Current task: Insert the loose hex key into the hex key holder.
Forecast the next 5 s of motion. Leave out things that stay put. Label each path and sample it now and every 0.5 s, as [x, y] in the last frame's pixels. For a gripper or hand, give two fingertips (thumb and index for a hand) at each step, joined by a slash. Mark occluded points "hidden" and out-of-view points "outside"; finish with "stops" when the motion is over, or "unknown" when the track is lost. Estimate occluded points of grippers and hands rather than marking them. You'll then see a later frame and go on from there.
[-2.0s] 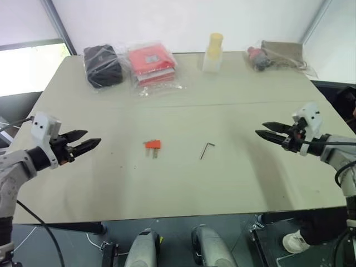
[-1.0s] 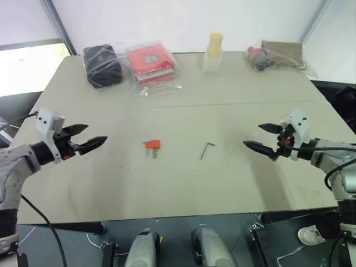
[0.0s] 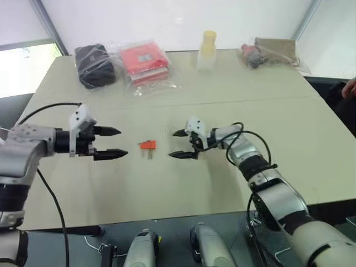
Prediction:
orange hex key holder with keys: [147, 147] [148, 147] [149, 147] [147, 147] [141, 149] [143, 142] [155, 115] [159, 107] [163, 100] [163, 101] [155, 111]
left gripper: [121, 132]/[128, 152] [122, 145]/[131, 165] [123, 152]/[133, 172] [123, 151]/[134, 171] [122, 152]/[134, 171] [123, 142]/[135, 160] [132, 103]/[143, 116] [147, 99]/[156, 109] [161, 95]/[170, 102] [166, 98]/[170, 101] [158, 109]/[162, 112]
right gripper: [172, 135]/[169, 154] [159, 135]/[156, 155] [155, 136]/[153, 157] [157, 133]/[152, 154] [146, 143]/[145, 151] [148, 135]/[148, 145] [158, 106]/[162, 118] [162, 99]/[166, 111] [166, 91]/[170, 103] [166, 92]/[170, 104] [185, 93]/[186, 119]
human hand: [353, 93]/[344, 97] [343, 93]/[337, 96] [343, 91]/[338, 95] [355, 112]/[354, 116] outside outside outside outside [336, 89]/[330, 92] [353, 70]/[349, 76] outside

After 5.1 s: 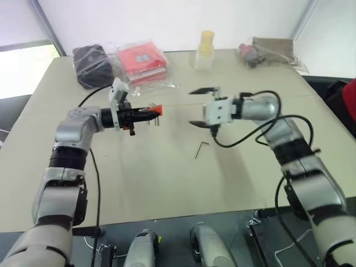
orange hex key holder with keys: [154, 113] [151, 119] [153, 120] [155, 123] [156, 125] [156, 125] [166, 111] [176, 102] [178, 98] stops
silver L-shaped hex key: [200, 148] [202, 148] [202, 148] [200, 146] [198, 141] [194, 123] [189, 70] [187, 65] [186, 69] stops
left gripper: [157, 111]/[160, 114] [154, 118]/[157, 121] [155, 120]/[159, 123] [158, 123]/[161, 125] [159, 125]/[162, 127] [159, 125]/[162, 127] [169, 110]/[173, 112] [179, 101]/[182, 103] [181, 97]/[184, 99] stops
right gripper: [189, 93]/[189, 122] [201, 123]/[194, 141] [199, 142]/[189, 152] [195, 144]/[187, 147] [194, 145]/[190, 140] [191, 122]/[187, 120] [189, 63]/[187, 66] [188, 56]/[185, 58] [187, 61]/[184, 63] [188, 61]/[186, 64] [189, 62]/[187, 64]

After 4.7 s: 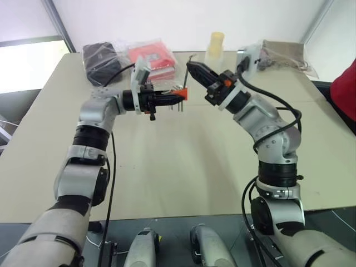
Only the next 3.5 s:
orange hex key holder with keys: [179, 97] [177, 97] [176, 97] [176, 98] [177, 99] [177, 97] [167, 118] [152, 146]
silver L-shaped hex key: [187, 70] [187, 71] [188, 73] [188, 74] [186, 76] [184, 88] [173, 118] [157, 146]
left gripper: [182, 96]/[185, 98] [180, 96]/[184, 98] [179, 96]/[182, 98] [179, 97]/[182, 99] [180, 97]/[184, 100] [180, 97]/[183, 99] [169, 117]/[172, 119] [155, 142]/[158, 144]
right gripper: [188, 62]/[186, 64] [189, 62]/[187, 65] [190, 65]/[189, 67] [190, 67]/[188, 69] [187, 68]/[185, 71] [195, 73]/[186, 79] [199, 93]/[187, 108] [194, 111]/[185, 132]

